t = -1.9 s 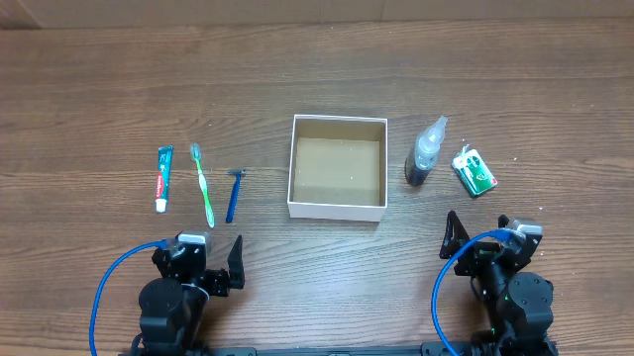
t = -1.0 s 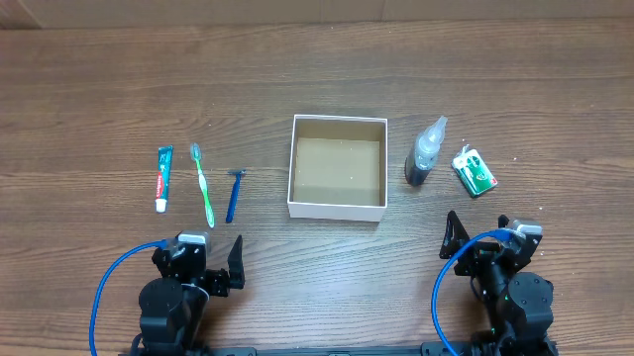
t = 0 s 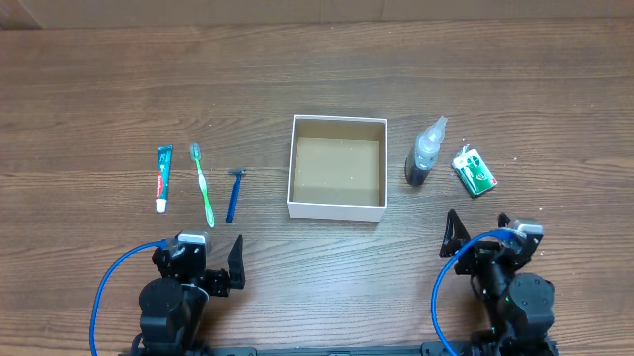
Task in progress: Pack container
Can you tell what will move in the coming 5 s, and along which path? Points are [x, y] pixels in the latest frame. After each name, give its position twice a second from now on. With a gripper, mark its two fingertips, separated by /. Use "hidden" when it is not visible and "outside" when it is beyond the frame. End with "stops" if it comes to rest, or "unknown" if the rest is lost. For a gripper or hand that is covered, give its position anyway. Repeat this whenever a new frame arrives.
clear spray bottle: [425, 153] [425, 153] [426, 154] [427, 154] [387, 157] [364, 154] [360, 151] stops
green soap packet: [474, 172] [474, 172] [474, 172] [474, 172] hidden hidden [474, 172] [474, 172] [466, 174] [439, 177] [434, 197]
robot's right gripper: [452, 213]/[499, 216] [447, 178]/[496, 185] [414, 126]/[457, 143] [425, 144]/[442, 151] [423, 131]/[445, 136] [355, 138]/[374, 140] [387, 118]/[444, 130] [460, 153]/[509, 159] [445, 183]/[479, 185] [429, 193]/[445, 199] [446, 164]/[471, 174]

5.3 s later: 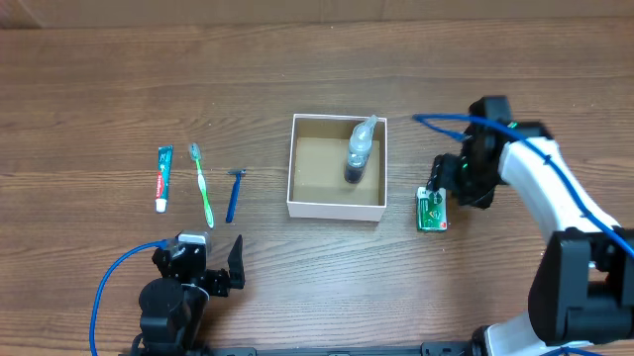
green soap packet: [431, 210] [433, 211] [439, 215] [369, 181] [327, 188] [318, 195] stops
teal toothpaste tube: [163, 178] [163, 178] [163, 178] [163, 178] [163, 178] [163, 178] [163, 178] [163, 178] [163, 173] [223, 154] [321, 147]
robot's left gripper: [188, 233]/[239, 238] [188, 233]/[238, 238] [188, 233]/[238, 238] [188, 233]/[238, 238] [188, 233]/[238, 238] [185, 231]/[237, 236] [159, 209]/[214, 199] [123, 188]/[171, 172] [152, 187]/[172, 183] [202, 131]/[203, 131] [318, 165]/[330, 166]
robot's right gripper: [430, 190]/[460, 200] [423, 201]/[455, 209] [431, 211]/[451, 216] [357, 177]/[380, 171] [315, 197]/[338, 181] [359, 164]/[415, 159] [486, 115]/[527, 152] stops

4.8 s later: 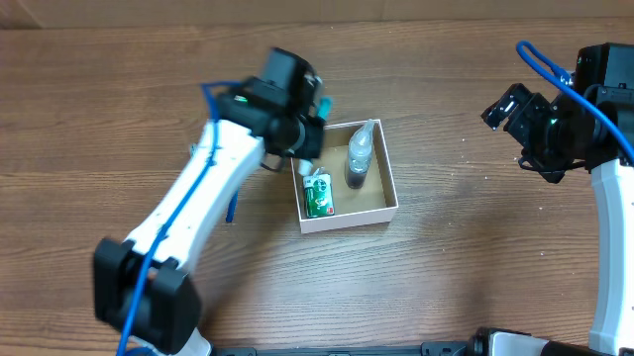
teal toothpaste tube: [315, 135] [329, 164] [338, 181] stops
green toothbrush: [202, 185] [202, 185] [201, 176] [197, 152] [311, 166] [327, 176] [334, 180] stops
blue razor: [234, 195] [234, 195] [234, 195] [234, 195] [234, 195] [234, 195] [239, 190] [310, 169] [324, 165] stops
robot's left gripper: [310, 141]/[314, 142] [193, 129]/[238, 119] [189, 185]/[214, 176] [196, 140]/[197, 140] [307, 152]/[320, 153] [213, 185]/[239, 187] [237, 175]/[238, 175] [310, 160]/[341, 165] [107, 175]/[181, 161] stops
robot's right gripper: [485, 115]/[525, 152] [485, 115]/[525, 152] [485, 115]/[525, 152] [485, 115]/[525, 152] [485, 115]/[525, 152] [485, 115]/[525, 152] [485, 115]/[525, 152] [485, 115]/[525, 152] [493, 99]/[546, 115] [504, 117]/[561, 129] [447, 221]/[493, 219]

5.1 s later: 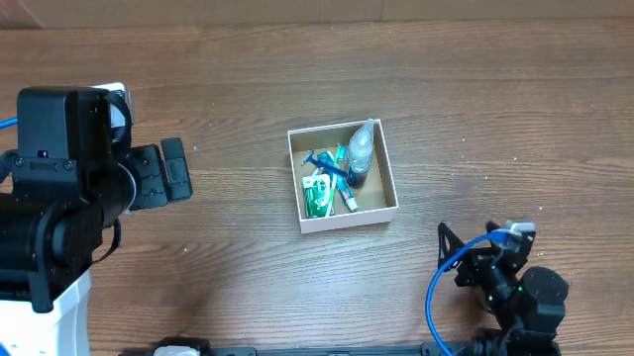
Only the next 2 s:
robot's left gripper: [106, 172]/[180, 158] [106, 172]/[180, 158] [80, 163]/[151, 145] [175, 239]/[225, 237] [176, 238]/[226, 237]

